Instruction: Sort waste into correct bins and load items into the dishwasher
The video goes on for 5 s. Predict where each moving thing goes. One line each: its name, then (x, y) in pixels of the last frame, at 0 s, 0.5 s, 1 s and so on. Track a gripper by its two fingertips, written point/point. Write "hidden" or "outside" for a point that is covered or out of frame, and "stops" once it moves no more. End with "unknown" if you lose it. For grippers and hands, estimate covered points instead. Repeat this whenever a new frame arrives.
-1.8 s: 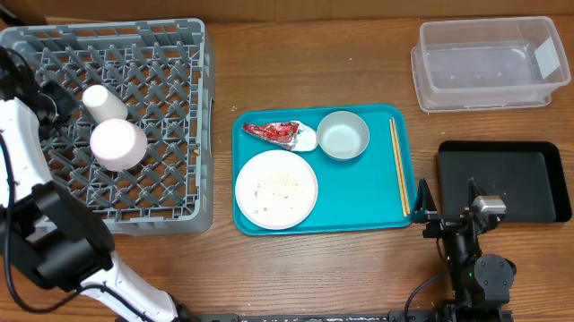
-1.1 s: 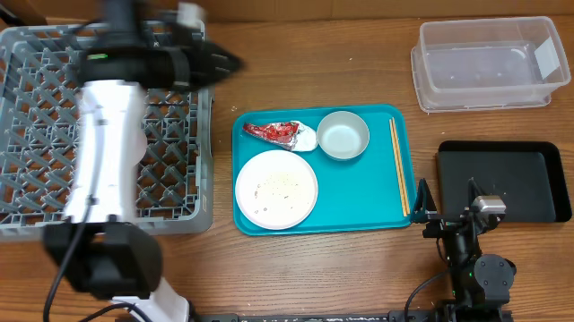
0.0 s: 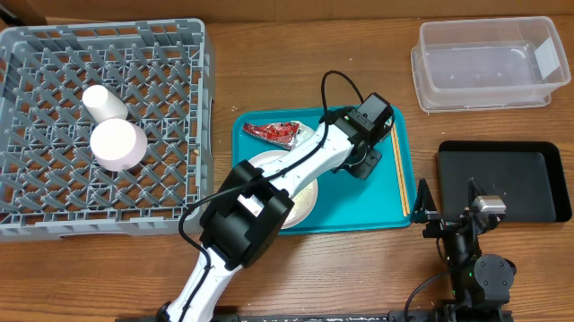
grey bowl: hidden hidden (161, 115) (135, 50) (167, 23) (132, 46) (145, 32) (151, 38) (138, 44) (129, 63) (126, 76)
robot's left gripper: (361, 160)/(362, 161) (356, 137)/(356, 137) (218, 113)/(218, 113) (151, 26)/(151, 26) (180, 4)/(180, 4) (142, 31)/(143, 31) (148, 26)/(148, 26) (152, 33)/(152, 32) (138, 38)/(138, 38) (111, 54)/(111, 42) (65, 51)/(63, 33)

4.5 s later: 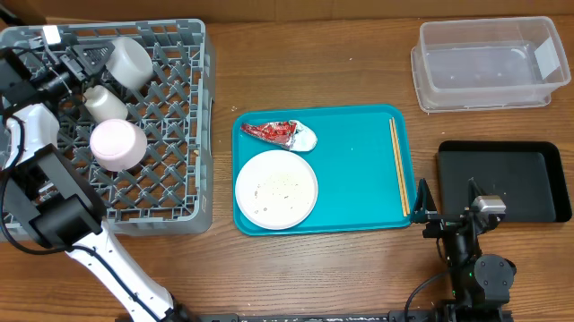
grey bowl: (129, 63) (126, 76) (126, 76) (126, 75) stops
robot's left gripper: (111, 54)/(111, 42) (65, 51)/(63, 33) (114, 47)/(114, 47) (117, 56)/(117, 56) (131, 76)/(131, 76) (100, 81)/(100, 81) (112, 67)/(112, 67) (130, 59)/(130, 59) (110, 75)/(110, 75) (80, 52)/(80, 52) (122, 57)/(122, 57)

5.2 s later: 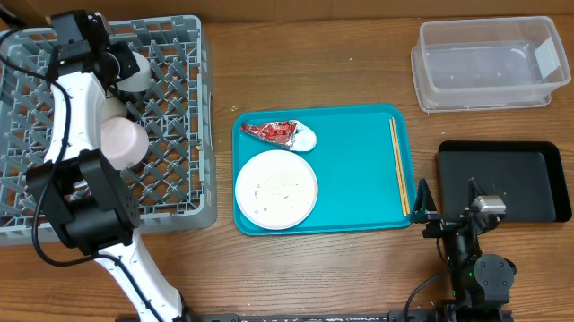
robot's left gripper: (127, 61)/(128, 61) (105, 83)/(106, 83) (91, 72)/(91, 72) (122, 95)/(122, 95) (106, 129)/(106, 128) (118, 151)/(118, 151) (115, 135)/(115, 135) (187, 107)/(203, 96) (292, 126)/(314, 128) (292, 147)/(319, 150) (323, 172)/(347, 175)

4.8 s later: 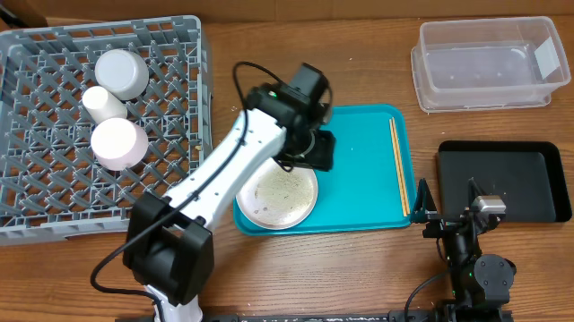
wooden chopstick: (397, 167) (397, 167) (397, 167) (397, 167) (397, 167) (397, 167) (397, 167) (397, 167) (395, 167) (388, 167) (383, 166)
robot's left gripper: (309, 164)/(332, 166) (359, 159)/(386, 163) (372, 130)/(404, 132) (378, 118)/(408, 126) (383, 130)/(402, 137) (379, 137)/(398, 141) (380, 141)/(398, 144) (387, 145)/(406, 148) (384, 148)/(403, 151) (388, 149)/(395, 149) (390, 150)/(390, 150)

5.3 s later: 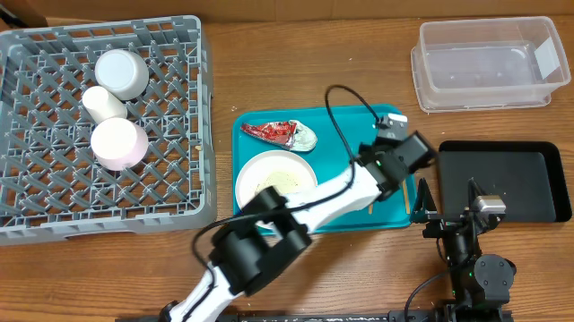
wooden chopstick: (377, 163) (291, 118) (244, 107) (196, 95) hidden hidden hidden hidden hidden hidden hidden
robot's left gripper: (382, 145)/(382, 145) (285, 104)/(285, 104) (191, 89)/(191, 89) (186, 82)/(187, 82) (161, 90)/(191, 90) (172, 92)/(213, 84) (281, 98)/(313, 84) (356, 140)/(406, 137) (365, 147)/(408, 143) (367, 142)/(409, 145) (367, 137)/(408, 144)

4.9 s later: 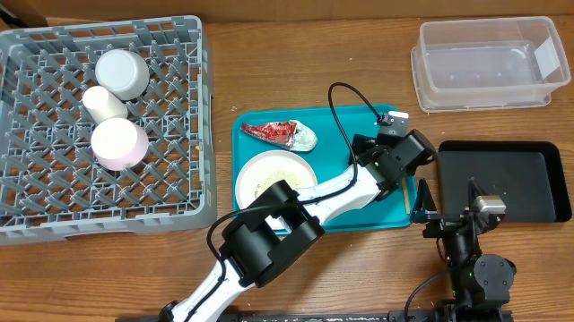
wooden chopstick: (401, 165) (401, 165) (390, 166) (380, 168) (337, 146) (243, 97) (181, 93) hidden hidden hidden hidden
robot's left gripper: (368, 136)/(409, 143) (368, 136)/(409, 143) (370, 139)/(399, 145) (387, 145)/(388, 145) (370, 136)/(371, 136) (231, 85)/(231, 85) (175, 72)/(176, 72) (177, 83)/(186, 84) (175, 85)/(188, 84) (88, 87)/(138, 61) (64, 158)/(92, 110)

